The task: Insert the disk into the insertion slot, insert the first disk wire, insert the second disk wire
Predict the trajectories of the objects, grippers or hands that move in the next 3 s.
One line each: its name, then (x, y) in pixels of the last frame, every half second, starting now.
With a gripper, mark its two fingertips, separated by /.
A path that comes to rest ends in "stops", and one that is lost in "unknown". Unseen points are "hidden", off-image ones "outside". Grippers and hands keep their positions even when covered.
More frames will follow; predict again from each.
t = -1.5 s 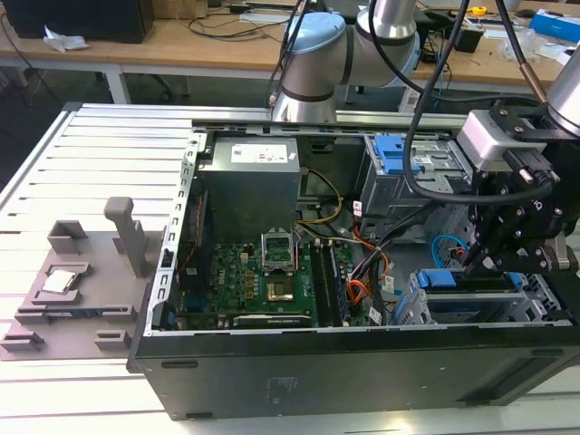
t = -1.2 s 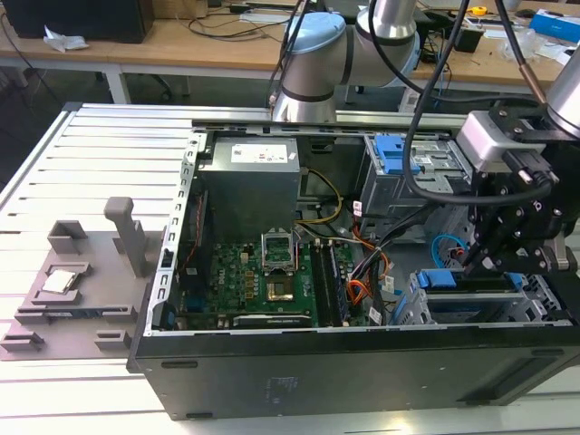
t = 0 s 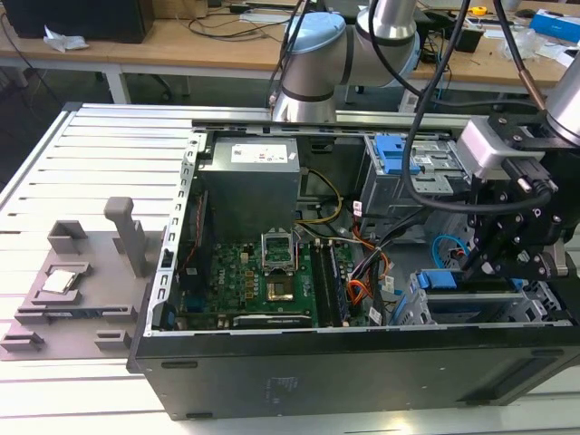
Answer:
gripper: (474, 263)/(477, 268) (473, 265)/(476, 270) (473, 265)/(476, 270) (472, 262)/(477, 273) (477, 255)/(483, 265) (487, 242)/(492, 249) (494, 237)/(494, 238)

